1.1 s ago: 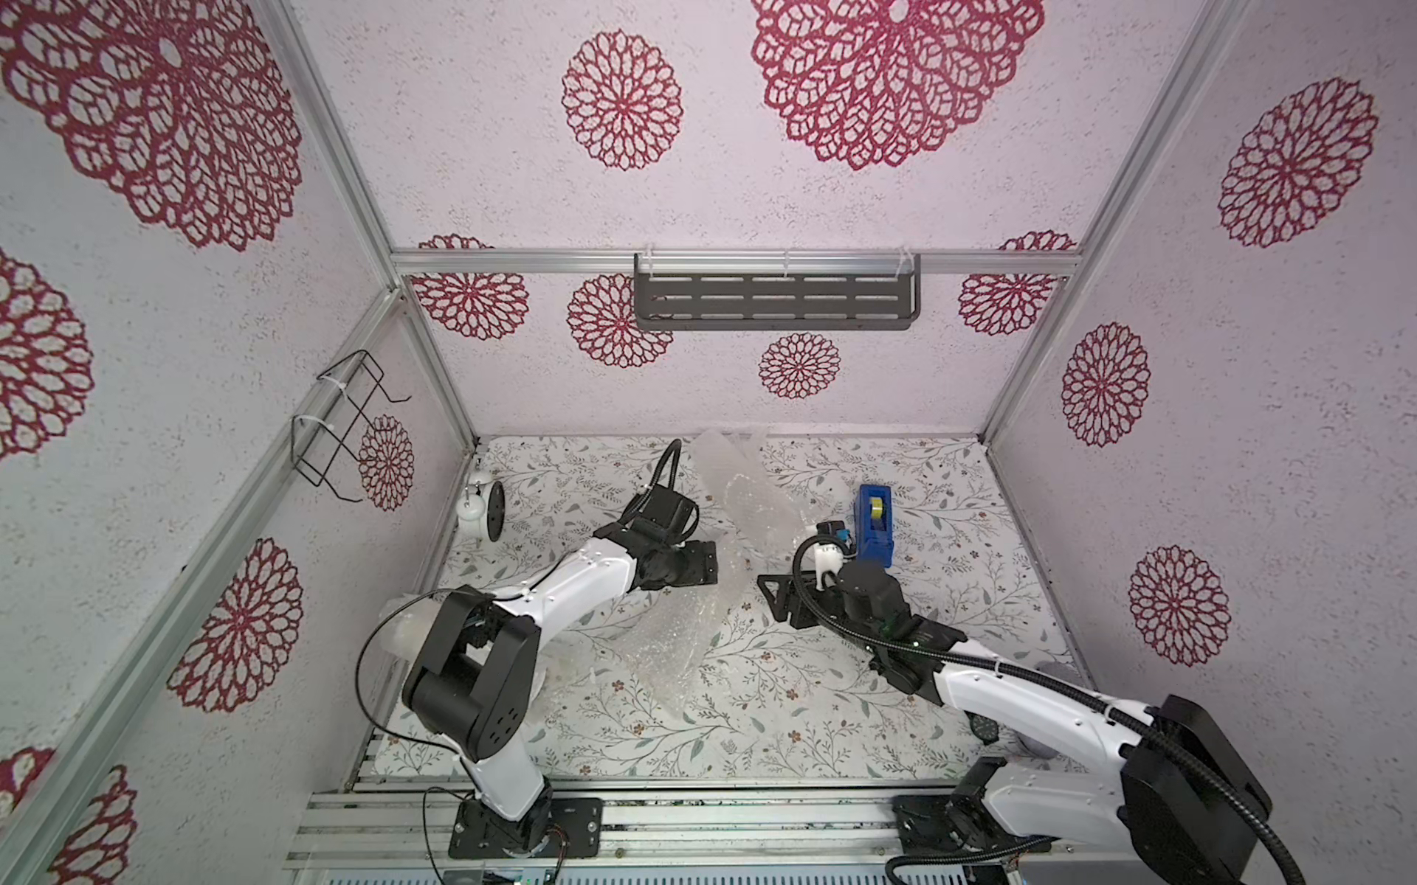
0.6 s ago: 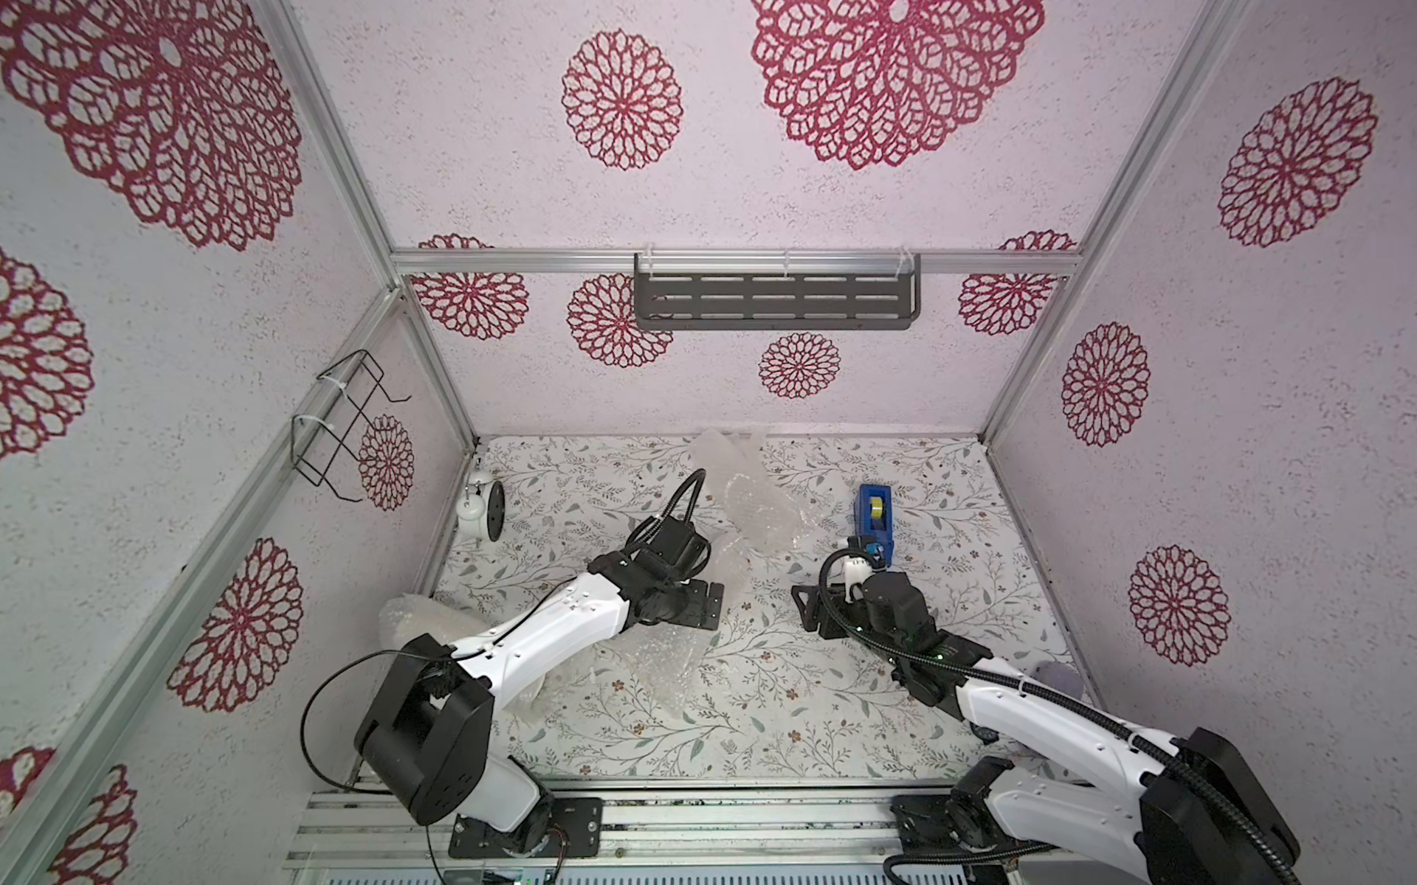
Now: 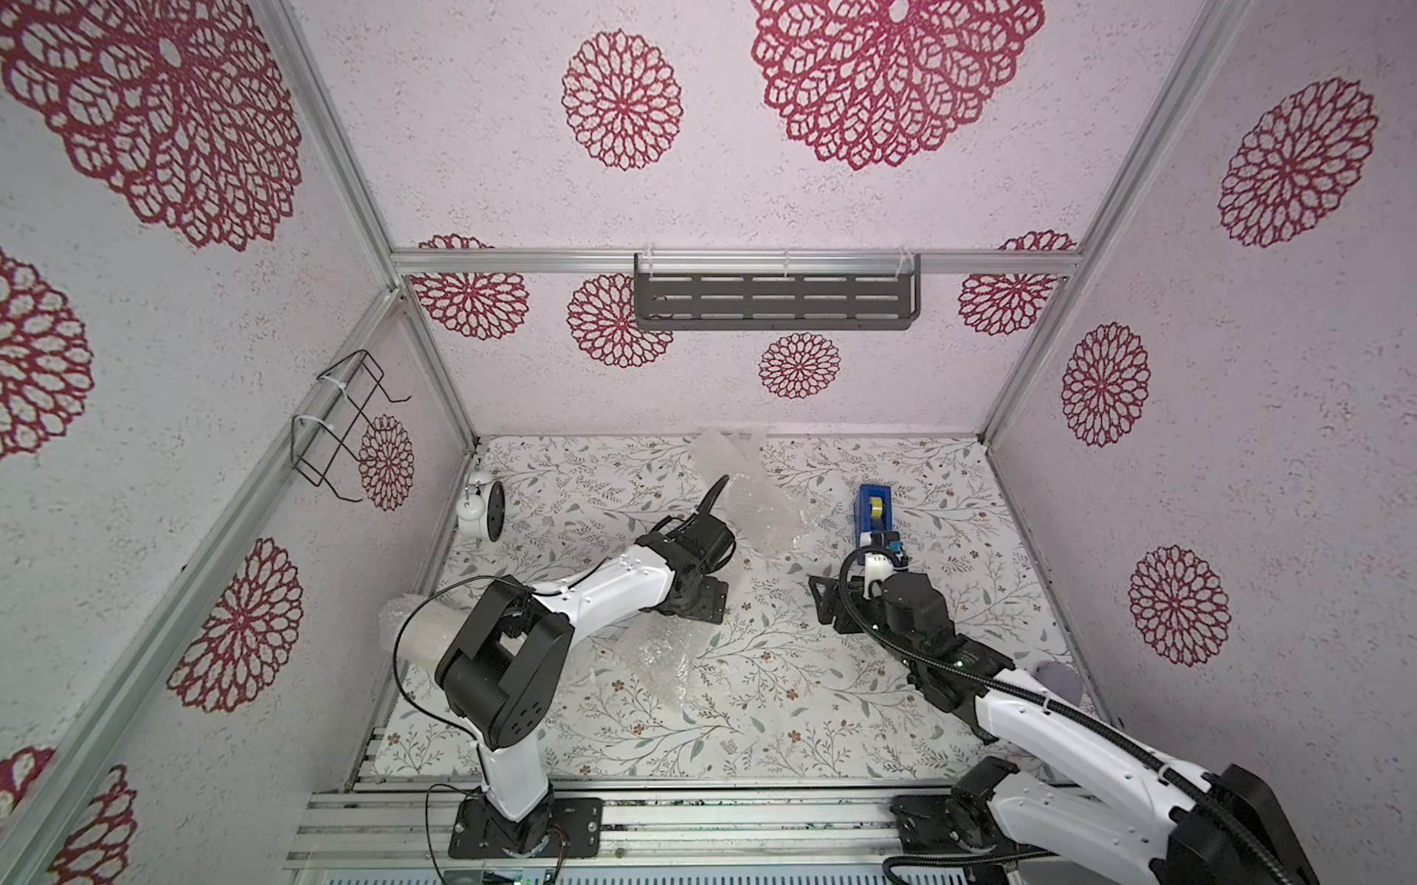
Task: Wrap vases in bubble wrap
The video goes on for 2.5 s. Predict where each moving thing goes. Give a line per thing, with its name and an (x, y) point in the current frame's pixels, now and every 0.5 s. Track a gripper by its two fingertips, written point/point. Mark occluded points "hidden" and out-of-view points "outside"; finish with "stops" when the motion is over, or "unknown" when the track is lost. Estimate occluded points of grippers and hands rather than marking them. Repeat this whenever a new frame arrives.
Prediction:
bubble-wrapped vase: (682, 631) (661, 556) (658, 534) (655, 516) stops
robot's left gripper: (660, 601)/(710, 608) (637, 553)/(676, 538) (616, 517)/(662, 495) (497, 574)/(555, 555) (479, 560)/(535, 544) (487, 555)/(541, 541)
robot's right gripper: (812, 580)/(852, 580) (862, 574)/(908, 582) (916, 581)/(969, 599) (911, 588)/(971, 596) (902, 568)/(959, 569) (909, 565)/(966, 569)

